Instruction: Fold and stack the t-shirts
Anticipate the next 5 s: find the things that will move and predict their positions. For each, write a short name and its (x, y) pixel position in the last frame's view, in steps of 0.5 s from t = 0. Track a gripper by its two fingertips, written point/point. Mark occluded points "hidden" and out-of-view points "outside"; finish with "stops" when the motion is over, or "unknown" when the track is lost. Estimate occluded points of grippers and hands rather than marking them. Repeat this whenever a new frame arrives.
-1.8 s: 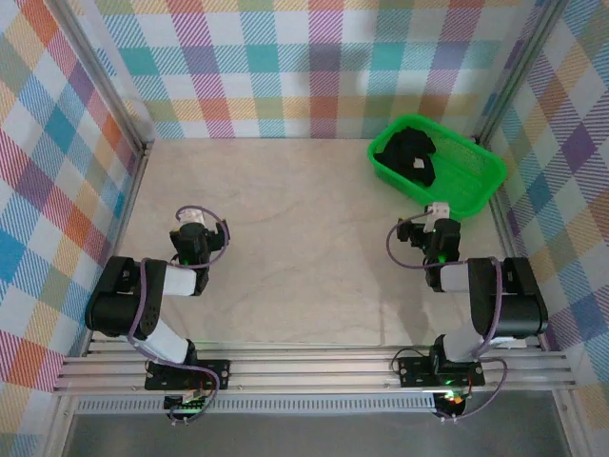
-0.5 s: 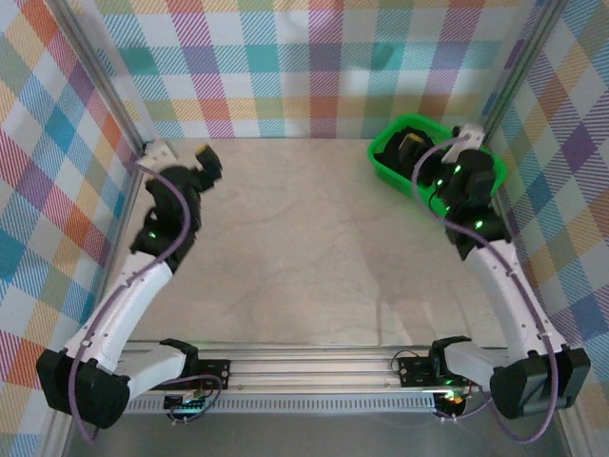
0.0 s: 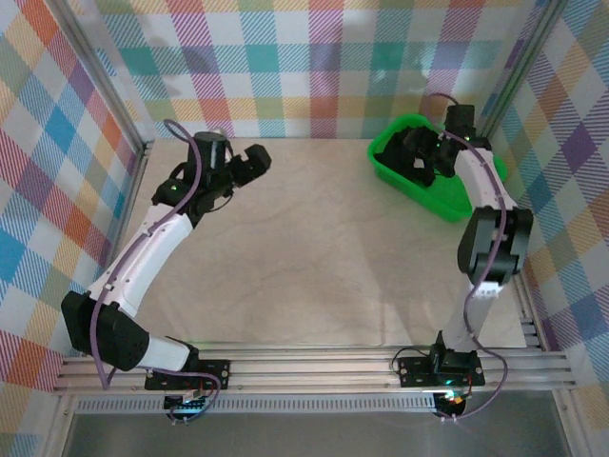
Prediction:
black t-shirt: (407, 156) (407, 155) (414, 120) (347, 185) (302, 252) (298, 259) (290, 256) (283, 253) (279, 251) stops
robot's left gripper: (233, 173)/(262, 157) (238, 179)/(266, 164) (235, 188)/(263, 174) (221, 191)/(251, 174) (233, 214)/(257, 203) (267, 239)/(294, 231) (293, 228)/(300, 229) (255, 219)/(255, 219) (190, 246)/(211, 229) (194, 263)/(214, 249) (207, 239)/(208, 238)
robot's right gripper: (412, 143)/(437, 162) (411, 169)/(412, 171) (449, 117)/(450, 117) (350, 117)/(355, 117) (341, 195)/(362, 198) (332, 225)/(349, 232) (353, 225)/(367, 236) (353, 231)/(367, 241) (330, 243)/(346, 250) (322, 265)/(339, 273) (328, 269)/(328, 269)

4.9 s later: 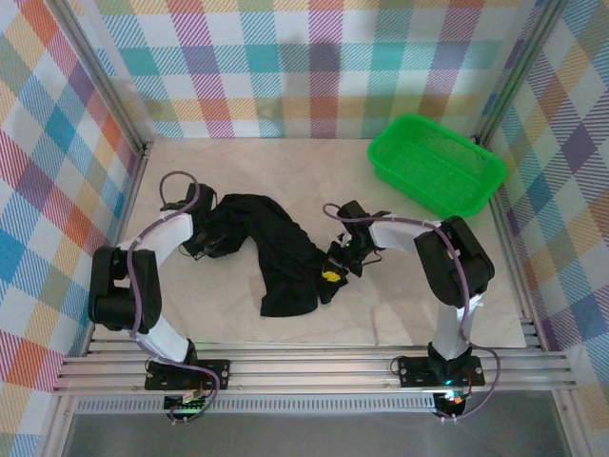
black t-shirt: (275, 251) (285, 233) (295, 214) (298, 216) (295, 235) (295, 235) (295, 235) (295, 235) (291, 227) (282, 205) (273, 184)
robot's left gripper: (209, 247)/(209, 247) (192, 187)/(193, 187) (167, 168)/(167, 167) (179, 213)/(190, 198) (186, 271)/(200, 259) (187, 285)/(203, 278) (187, 272)/(194, 269) (185, 260)/(185, 260) (186, 261)/(187, 261) (185, 217)/(185, 216) (135, 120)/(135, 119)
robot's right gripper: (326, 276)/(326, 277) (370, 161)/(370, 162) (414, 129)/(415, 129) (373, 160)/(384, 164) (375, 227)/(389, 235) (374, 240)/(389, 248) (373, 244)/(388, 252) (380, 262)/(392, 272) (376, 268)/(384, 277) (374, 195)/(374, 195) (400, 110)/(400, 110)

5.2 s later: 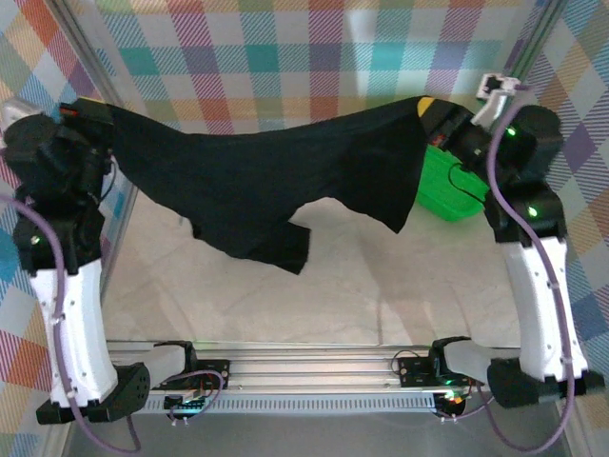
black t-shirt: (269, 175) (269, 203) (257, 145) (249, 110) (260, 195) (263, 199) (267, 209) (271, 218) (272, 218) (278, 216) (290, 211)
green plastic basket: (437, 167) (437, 167) (437, 167) (437, 167) (437, 167) (437, 167) (439, 166) (441, 165) (459, 166) stops
robot's left gripper: (93, 103)/(93, 103) (112, 66)/(112, 65) (130, 65)/(130, 65) (130, 122)/(130, 121) (199, 272)/(202, 252) (199, 261)/(202, 253) (202, 299)/(206, 292) (192, 260)/(199, 246) (189, 259)/(196, 247) (204, 258)/(211, 247) (230, 243)/(240, 231)
robot's right gripper: (424, 102)/(424, 102) (387, 85)/(387, 85) (358, 49)/(358, 49) (389, 86)/(389, 86) (381, 232)/(392, 243) (336, 227)/(345, 231) (351, 235)/(365, 240) (356, 169)/(369, 173) (355, 173)/(368, 177) (352, 219)/(364, 224) (381, 211)/(394, 217)

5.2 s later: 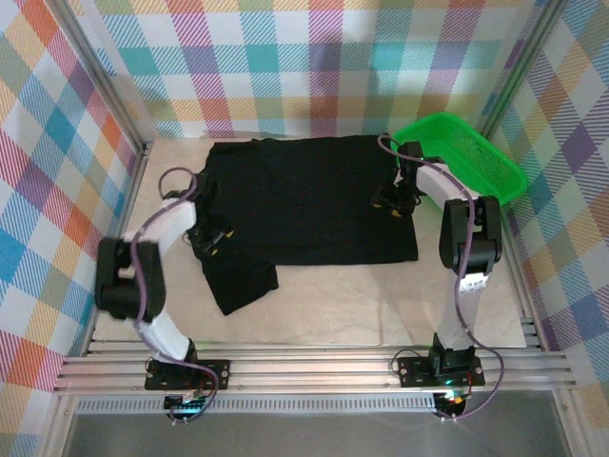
black t-shirt: (297, 208) (297, 208) (295, 211) (293, 213) (290, 219) (286, 234) (288, 226) (290, 218) stops
robot's left gripper: (216, 249)/(228, 237) (215, 315)/(227, 302) (223, 309)/(223, 309) (221, 307)/(222, 306) (213, 314)/(213, 313) (205, 329)/(205, 328) (220, 232)/(220, 232) (210, 210)/(211, 210) (203, 205)/(203, 204) (200, 207)/(204, 202) (185, 252)/(190, 245)
robot's right gripper: (377, 205)/(391, 212) (390, 237)/(403, 247) (406, 247)/(416, 258) (409, 254)/(416, 262) (408, 257)/(408, 257) (410, 281)/(410, 281) (401, 238)/(401, 239) (399, 223)/(399, 223) (404, 221)/(404, 221) (399, 216)/(405, 221) (397, 230)/(405, 236)

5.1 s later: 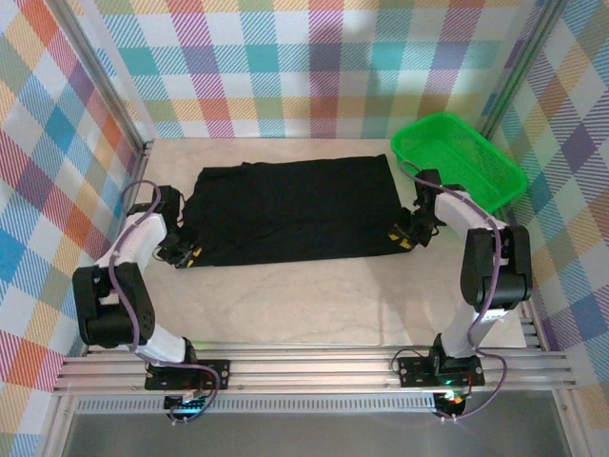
black t-shirt: (291, 213) (291, 213) (293, 227) (296, 248) (296, 248) (296, 248) (296, 248) (296, 248) (296, 249) (293, 255) (291, 263)
robot's left gripper: (190, 261)/(194, 255) (184, 253)/(187, 250) (184, 273)/(187, 269) (175, 298)/(184, 286) (225, 282)/(235, 264) (236, 285)/(239, 276) (255, 244)/(255, 244) (253, 243)/(269, 237) (228, 266)/(232, 263) (209, 292)/(215, 287) (182, 202)/(193, 190)
robot's right gripper: (394, 238)/(400, 242) (389, 240)/(395, 244) (394, 258)/(401, 262) (400, 288)/(410, 294) (363, 238)/(374, 247) (357, 232)/(367, 240) (357, 233)/(367, 241) (357, 234)/(367, 242) (367, 257)/(375, 262) (362, 285)/(373, 289) (369, 211)/(381, 217)

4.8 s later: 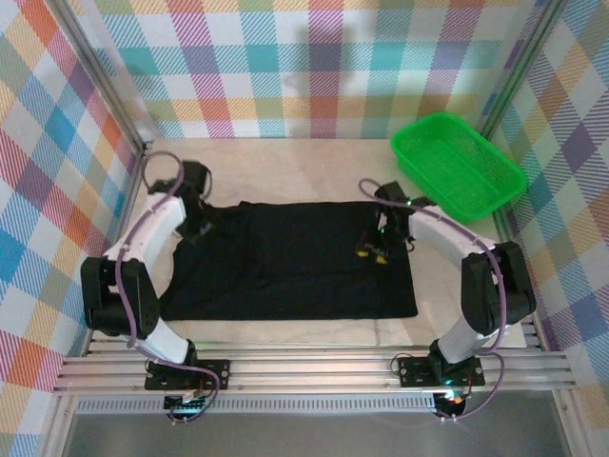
robot's left gripper: (199, 239)/(210, 227) (191, 200)/(203, 188) (224, 182)/(233, 176) (236, 202)/(243, 193) (242, 205)/(247, 197) (241, 211)/(244, 206) (251, 187)/(251, 187) (262, 193)/(262, 193) (267, 229)/(267, 229) (242, 193)/(252, 183) (246, 205)/(256, 197)
robot's right gripper: (363, 253)/(376, 258) (374, 202)/(387, 207) (374, 197)/(386, 203) (356, 184)/(366, 190) (356, 186)/(366, 193) (356, 189)/(366, 196) (357, 188)/(367, 194) (357, 190)/(367, 196) (358, 196)/(368, 203) (358, 195)/(368, 201) (358, 191)/(368, 197)

